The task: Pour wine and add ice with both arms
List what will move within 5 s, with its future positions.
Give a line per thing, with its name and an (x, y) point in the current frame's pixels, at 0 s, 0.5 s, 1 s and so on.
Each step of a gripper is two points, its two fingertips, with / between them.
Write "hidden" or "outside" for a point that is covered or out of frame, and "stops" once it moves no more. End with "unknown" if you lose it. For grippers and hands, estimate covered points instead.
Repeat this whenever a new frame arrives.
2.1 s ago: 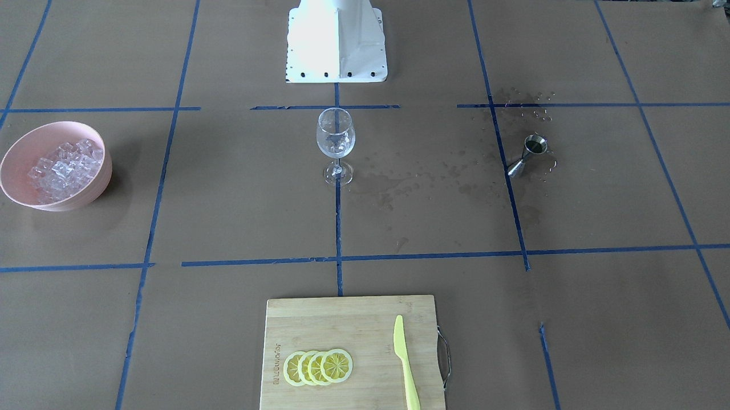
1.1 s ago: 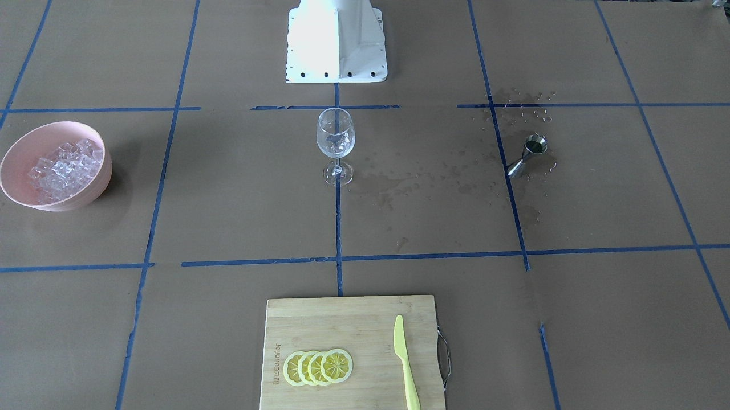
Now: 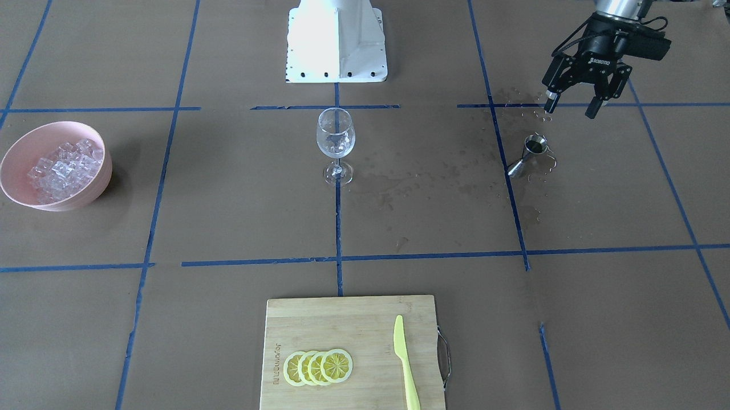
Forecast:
steel jigger: (528, 155) (528, 155) (528, 155) (528, 155) (528, 155) (528, 155) (528, 155) (529, 154) (530, 153) (531, 147) (532, 140)
robot's left gripper: (588, 118)/(550, 112) (560, 111)/(524, 109) (546, 120)/(510, 122) (548, 138)/(514, 143) (551, 147)/(519, 152) (543, 155)/(512, 160) (545, 160)/(517, 164) (542, 162)/(520, 166) (533, 164)/(525, 166) (527, 157)/(519, 157) (536, 155)/(527, 155)

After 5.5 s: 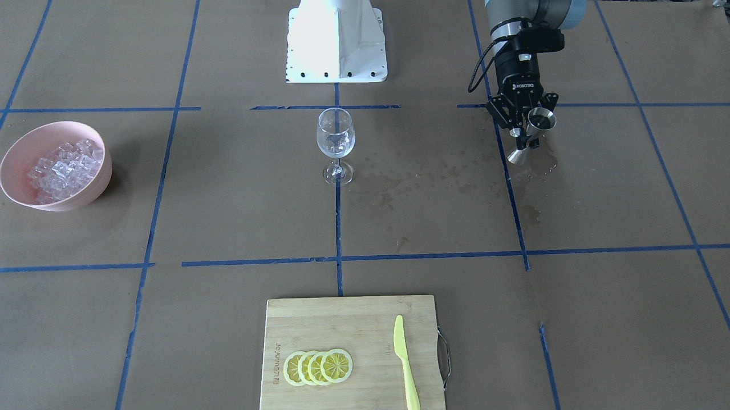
steel jigger: (533, 133) (509, 132) (482, 128) (453, 122) (427, 117) (401, 112) (376, 107) (374, 110) stops
robot's left gripper: (535, 149)/(525, 150) (513, 150)/(502, 151) (492, 149)/(480, 150) (465, 143)/(454, 142) (419, 131)/(407, 129) (392, 119)/(381, 117) (381, 125)/(371, 123) stops
robot's right gripper: outside outside outside (29, 149)/outside (46, 149)/(8, 139) (50, 149)/(12, 139) (54, 148)/(17, 139) (59, 146)/(21, 138) (63, 146)/(25, 137) stops

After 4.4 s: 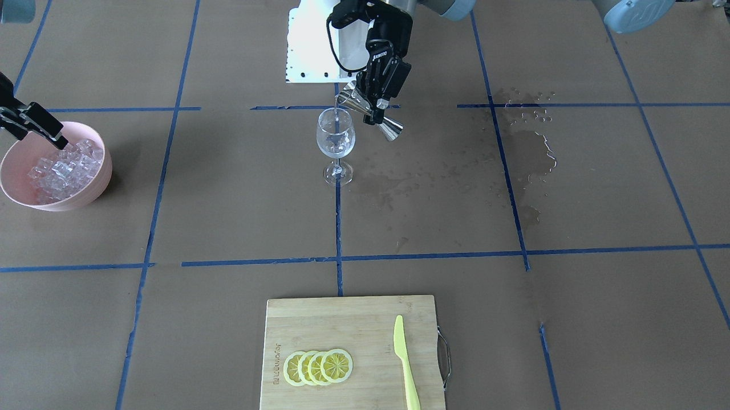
steel jigger: (372, 114) (373, 114) (375, 114) (376, 113) (377, 112) (377, 111) (378, 110) (381, 112) (385, 114) (392, 119) (401, 126)
robot's left gripper: (376, 124)/(370, 125) (376, 124)/(372, 126) (378, 125)/(374, 127) (380, 123)/(378, 126) (383, 123)/(382, 126) (382, 121)/(381, 125) (382, 121)/(378, 124) (386, 121)/(378, 122) (393, 126)/(384, 127) (398, 138)/(388, 137) (407, 142)/(397, 141)
robot's right gripper: (64, 146)/(26, 137) (65, 146)/(27, 138) (65, 146)/(28, 137) (66, 146)/(28, 137) (66, 146)/(29, 137) (66, 146)/(29, 137) (68, 148)/(29, 140) (66, 156)/(27, 146) (66, 163)/(30, 149) (76, 168)/(40, 152) (77, 177)/(41, 162)

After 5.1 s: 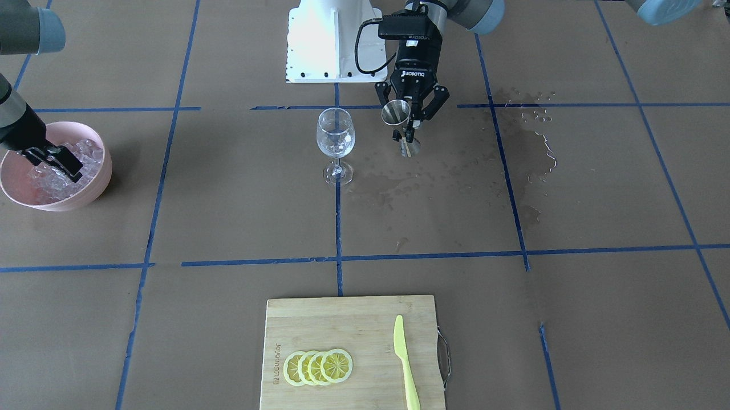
steel jigger: (401, 126) (404, 128) (407, 129) (409, 130) (410, 131) (423, 131) (447, 133) (487, 137) (522, 142) (547, 149) (546, 156)
clear ice cube: (70, 172) (70, 172) (70, 172) (69, 171) (67, 168) (61, 163) (57, 157) (63, 154) (81, 148) (120, 137) (154, 125)
robot's left gripper: (408, 143)/(398, 142) (414, 146)/(404, 145) (415, 146)/(405, 145) (417, 147)/(406, 146) (418, 148)/(408, 147) (421, 149)/(411, 148) (450, 148)/(440, 146) (479, 150)/(470, 148) (527, 155)/(518, 155) (546, 163)/(537, 164) (553, 171)/(545, 172)
robot's right gripper: (78, 179)/(41, 163) (79, 179)/(43, 165) (78, 175)/(47, 162) (76, 171)/(56, 163) (72, 166)/(64, 163) (69, 162)/(60, 159) (59, 157)/(50, 154) (61, 153)/(51, 150) (88, 146)/(79, 146) (131, 131)/(122, 132) (178, 109)/(169, 113)

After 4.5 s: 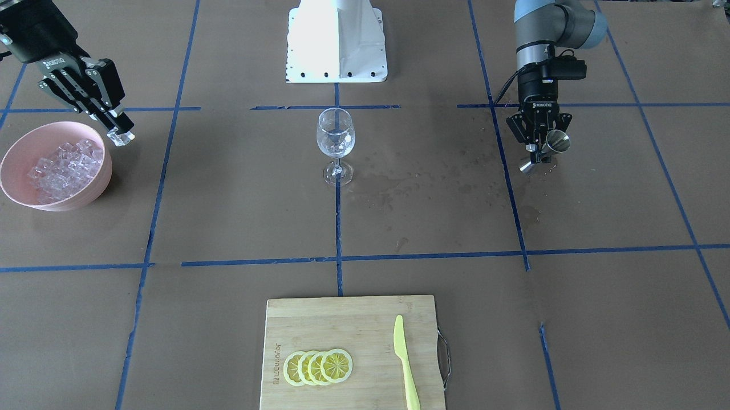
steel jigger: (547, 149) (546, 156) (545, 163) (544, 168) (542, 170) stops
clear ice cube: (121, 137) (155, 125) (188, 113) (215, 104) (222, 103) (228, 103) (235, 102) (242, 103) (249, 103) (262, 105) (294, 110)
robot's left gripper: (546, 164)/(538, 164) (553, 171)/(545, 172) (546, 177)/(538, 177) (544, 179)/(536, 180) (544, 180)/(536, 181) (547, 179)/(534, 181) (553, 174)/(524, 177) (554, 164)/(514, 166) (556, 160)/(516, 161) (562, 146)/(521, 143) (573, 141)/(530, 134)
robot's right gripper: (132, 130)/(123, 132) (180, 109)/(170, 112) (213, 97)/(203, 101) (223, 96)/(213, 101) (226, 96)/(217, 101) (234, 95)/(224, 100) (242, 95)/(233, 100) (248, 95)/(239, 100) (252, 96)/(243, 101) (274, 98)/(264, 102) (313, 100)/(304, 104)

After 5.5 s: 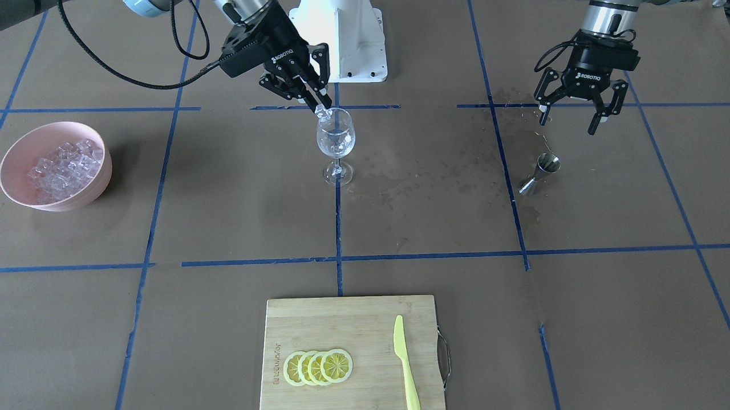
clear ice cube: (324, 115) (329, 128) (333, 140) (335, 146) stops
robot's left gripper: (588, 134)/(543, 125) (592, 130)/(546, 121) (594, 129)/(548, 120) (595, 124)/(549, 115) (608, 128)/(559, 118) (634, 143)/(586, 129) (712, 167)/(657, 154) outside outside outside outside
robot's right gripper: (330, 108)/(320, 111) (334, 109)/(324, 112) (341, 106)/(323, 112) (350, 97)/(311, 111) (334, 104)/(293, 116) (282, 135)/(234, 142) (170, 185)/(113, 191) (34, 204)/outside outside outside outside

